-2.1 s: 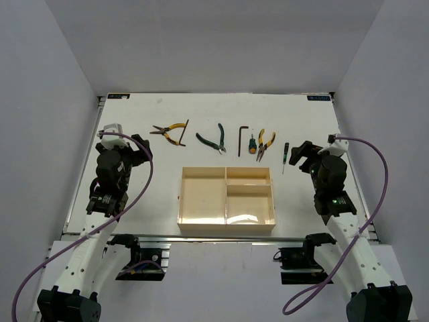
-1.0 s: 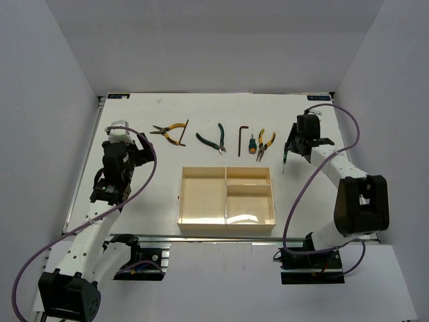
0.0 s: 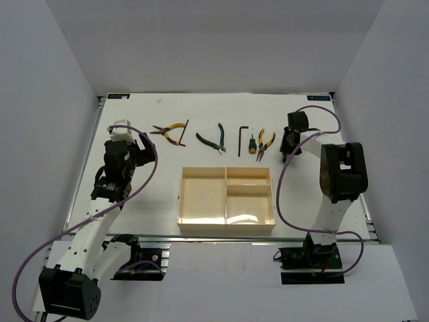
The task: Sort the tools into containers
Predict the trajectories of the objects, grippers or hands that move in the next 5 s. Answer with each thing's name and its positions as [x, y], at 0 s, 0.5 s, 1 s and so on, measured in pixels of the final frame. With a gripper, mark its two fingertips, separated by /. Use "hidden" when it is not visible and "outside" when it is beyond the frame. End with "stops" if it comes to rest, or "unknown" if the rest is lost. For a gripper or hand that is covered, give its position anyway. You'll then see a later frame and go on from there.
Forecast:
thin green-black screwdriver: [286, 156] [284, 151] [279, 146] [260, 158] [252, 167] [249, 177] [245, 184] stops
robot's right gripper: [284, 151]/[290, 152] [288, 149]/[289, 149] [273, 134]/[275, 133] [252, 155]/[252, 153] [243, 164]/[243, 162] [242, 173]/[242, 172] [243, 179]/[244, 172] [248, 146]/[257, 138] [265, 132]/[283, 134] [270, 140]/[280, 143] [271, 143]/[279, 146]

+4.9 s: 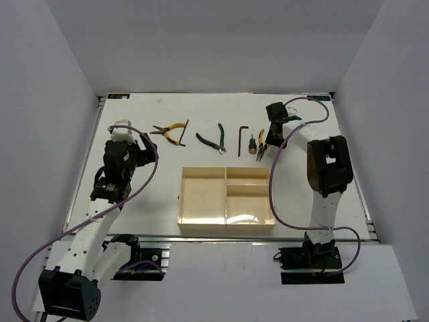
yellow long-nose pliers: [265, 144] [265, 144] [267, 146] [275, 141] [279, 131] [249, 148] [220, 167] [208, 184] [206, 198] [206, 204] [206, 202]
robot's right gripper: [272, 144]/[279, 146] [271, 139]/[279, 142] [274, 142]/[275, 143] [284, 140]/[285, 140] [288, 124]/[289, 124] [255, 137]/[255, 138] [226, 157]/[227, 157] [213, 173]/[214, 173] [211, 188]/[213, 188] [204, 179]/[213, 178] [208, 120]/[219, 119]

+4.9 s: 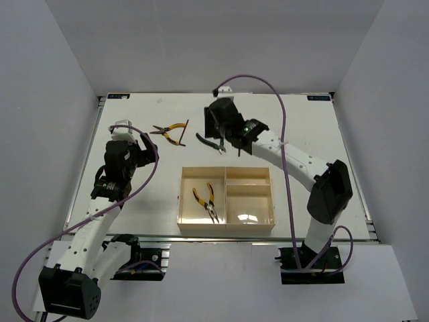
green cutting pliers: [214, 140] [214, 140] [214, 140] [214, 140] [216, 138] [219, 121] [215, 139] [204, 176] [202, 185] [202, 192] [204, 195]
robot's right gripper: [206, 129]/[218, 128] [214, 123]/[224, 121] [218, 136]/[227, 135] [220, 140]/[226, 139] [223, 139]/[224, 138] [228, 117]/[230, 117] [223, 137]/[225, 138] [213, 177]/[215, 177] [210, 186]/[212, 186] [208, 187]/[214, 187] [214, 180]/[223, 179]

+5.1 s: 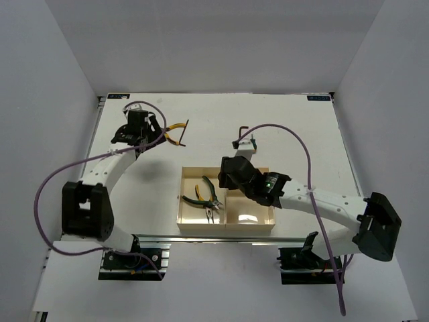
yellow-black pliers: [169, 132] [169, 132] [169, 132] [167, 133] [166, 132] [182, 134] [194, 160] [199, 186] [199, 199] stops
robot's left gripper: [144, 146]/[161, 138] [156, 142]/[171, 134] [161, 139]/[170, 134] [162, 139]/[164, 138] [154, 126]/[156, 126] [174, 136]/[177, 136] [190, 166]/[192, 166] [193, 188]/[195, 188] [185, 191]/[200, 196] [181, 165]/[203, 169] [160, 153]/[182, 152]
robot's right gripper: [219, 175]/[230, 175] [239, 176]/[253, 176] [249, 166]/[263, 167] [255, 162]/[269, 164] [260, 165]/[274, 166] [263, 163]/[277, 165] [266, 162]/[279, 164] [266, 163]/[280, 166] [266, 164]/[280, 167] [256, 147]/[270, 148] [249, 135]/[261, 137]

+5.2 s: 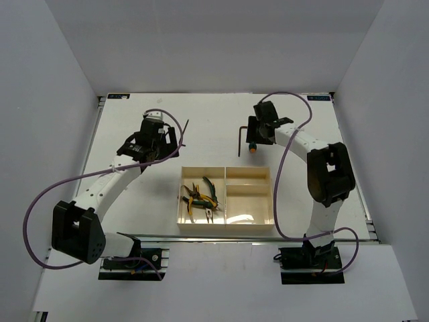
stubby green-orange screwdriver: [252, 144] [252, 144] hidden hidden hidden [253, 164] [251, 171] [251, 174] [256, 177] [262, 180] [263, 180]
robot's right gripper: [249, 141]/[261, 142] [249, 149]/[258, 149] [252, 149]/[259, 149] [264, 142]/[271, 141] [264, 155]/[270, 151] [255, 171]/[259, 165] [254, 178]/[258, 172] [255, 181]/[258, 175] [255, 181]/[260, 173] [254, 173]/[261, 163] [241, 132]/[253, 129]

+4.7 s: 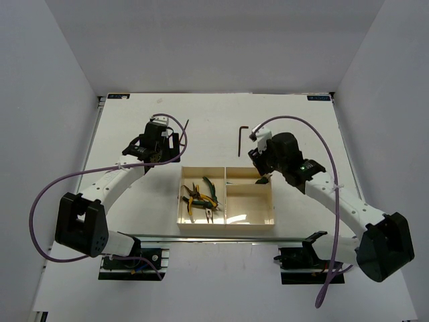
large hex key: [241, 140] [241, 140] [241, 140] [241, 140] [241, 140] [241, 139] [249, 132] [256, 132] [258, 139] [254, 161] [250, 179]
robot's right gripper: [254, 162]/[263, 155] [237, 124]/[249, 122] [234, 130]/[244, 131] [236, 139]/[244, 141] [236, 142]/[243, 143] [241, 141]/[241, 141] [250, 136]/[250, 136] [257, 135]/[257, 135] [259, 137]/[259, 137] [255, 164]/[255, 164] [252, 184]/[252, 184]

